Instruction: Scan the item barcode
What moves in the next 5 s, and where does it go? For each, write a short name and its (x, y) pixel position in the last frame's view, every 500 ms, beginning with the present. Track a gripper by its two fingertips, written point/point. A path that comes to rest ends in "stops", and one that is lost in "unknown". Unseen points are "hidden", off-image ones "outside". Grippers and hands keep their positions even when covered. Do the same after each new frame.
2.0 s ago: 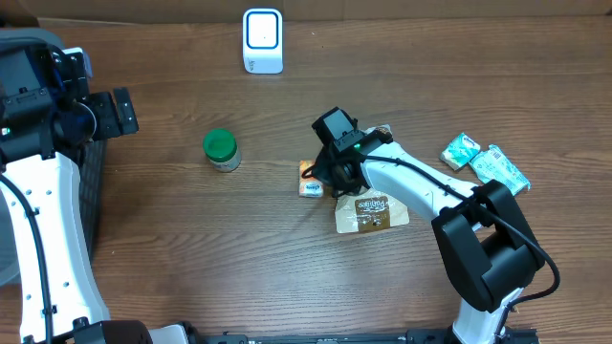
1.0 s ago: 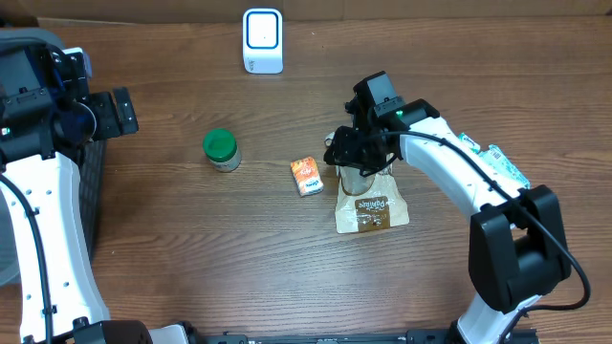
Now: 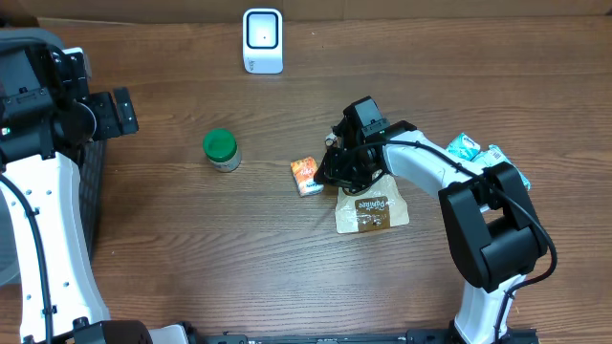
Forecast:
orange tissue pack: (307, 177) (306, 178) (307, 178) (308, 178) (302, 176) (294, 147) (300, 97) (304, 98) (312, 115) (334, 106) hidden
robot's right gripper: (319, 181)/(330, 182) (315, 185)/(324, 187) (315, 186)/(324, 187) (316, 186)/(323, 187) (319, 187)/(319, 187) (293, 148)/(293, 148) (314, 108)/(314, 108) (315, 108)/(315, 108) (320, 141)/(321, 141) (349, 84)/(349, 84) (313, 2)/(313, 2)

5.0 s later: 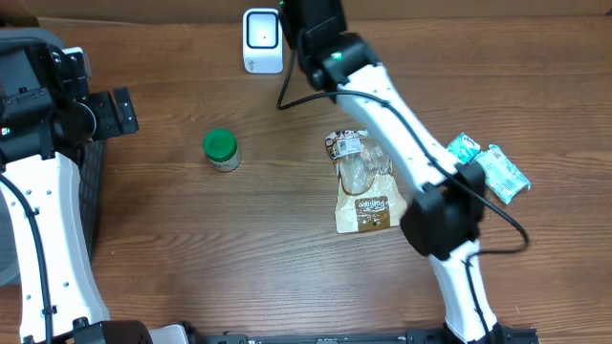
orange tissue pack: hidden hidden (260, 23) (260, 21) (260, 6) (427, 60) (463, 126) (479, 168) (476, 179) stops
robot's right gripper: (313, 2)/(313, 2) (293, 15)/(293, 15) (276, 30)/(276, 30) (276, 31)/(276, 31) (288, 15)/(288, 15) (446, 82)/(446, 82) (468, 138)/(468, 138) (479, 156)/(497, 170) (444, 141)/(467, 155) (398, 142)/(432, 156) (388, 164)/(418, 174)

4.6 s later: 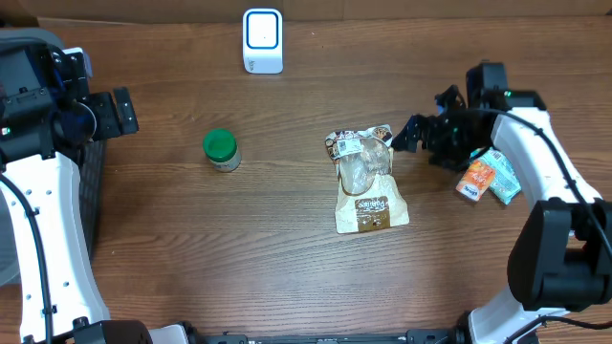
beige and brown snack pouch: (366, 179) (361, 178) (355, 177) (350, 176) (353, 171) (355, 150) (354, 142) (349, 145) (350, 143) (350, 89) (326, 23)
robot's right gripper: (395, 149)/(427, 162) (386, 165)/(416, 176) (377, 169)/(400, 180) (365, 181)/(366, 181) (371, 174)/(371, 174) (372, 144)/(372, 144) (370, 151)/(370, 151) (365, 153)/(365, 153) (366, 153)/(366, 153) (376, 93)/(376, 93) (332, 4)/(332, 4)

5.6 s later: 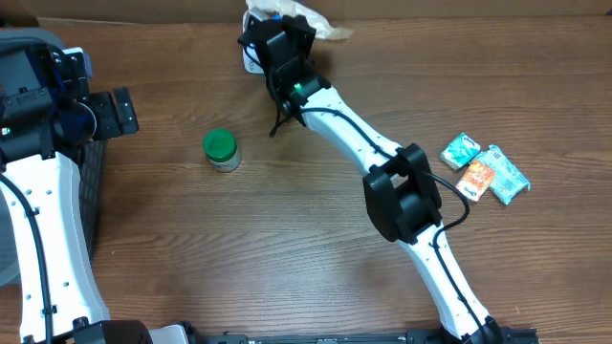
beige and brown snack pouch: (295, 18) (295, 24) (306, 22) hidden (440, 76) (457, 117) (471, 150) stops
robot's right gripper: (305, 23)/(305, 23) (305, 27)/(305, 27) (300, 31)/(300, 31) (356, 24)/(356, 24) (462, 84)/(462, 84) (475, 137)/(476, 137) (488, 151)/(491, 153) (482, 149)/(499, 158) (486, 130)/(506, 140) (432, 128)/(455, 134) (410, 136)/(434, 138)

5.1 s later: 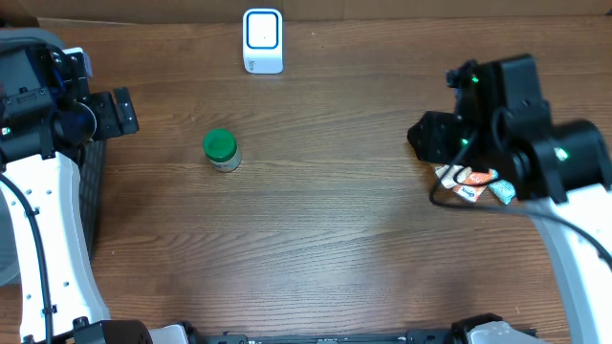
green-lidded jar: (222, 150) (222, 150) (222, 150) (222, 150) (222, 150) (222, 150) (222, 150) (222, 150) (231, 149) (258, 152) (294, 158)
robot's left gripper: (72, 120)/(129, 108) (72, 120)/(129, 108) (72, 120)/(129, 108) (72, 120)/(129, 108) (81, 117)/(136, 105) (111, 115)/(148, 105) (165, 132)/(165, 132) (176, 140)/(177, 140) (210, 138)/(210, 138) (247, 142)/(247, 142) (283, 152)/(283, 152)
robot's right gripper: (415, 138)/(439, 140) (436, 161)/(475, 162) (426, 163)/(472, 165) (419, 158)/(463, 161) (420, 158)/(475, 163) (411, 149)/(467, 153) (405, 149)/(459, 153) stops

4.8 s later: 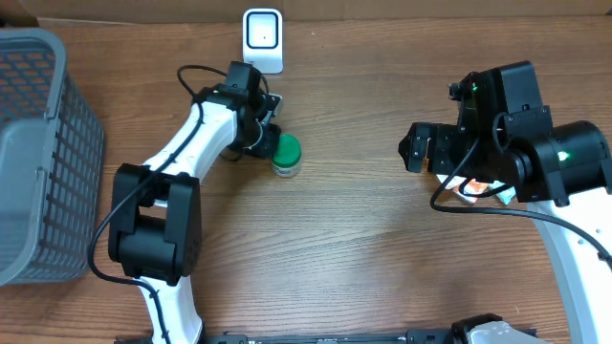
green-lidded jar: (286, 156) (304, 162) (307, 162) (307, 162) (307, 162) (307, 162) (307, 162) (307, 162) (307, 162) (306, 170) (306, 182)
robot's left gripper: (271, 149)/(271, 149) (289, 154)/(289, 154) (286, 162)/(286, 162) (250, 139)/(250, 139) (155, 110)/(177, 109) (137, 112)/(184, 109) stops
robot's right gripper: (405, 151)/(460, 155) (404, 148)/(458, 152) (385, 143)/(435, 148) (339, 141)/(384, 138) (331, 142)/(375, 137) (306, 129)/(348, 120) (285, 152)/(324, 135) (281, 160)/(315, 140) (292, 163)/(326, 143) (300, 167)/(322, 152) (303, 173)/(313, 149)

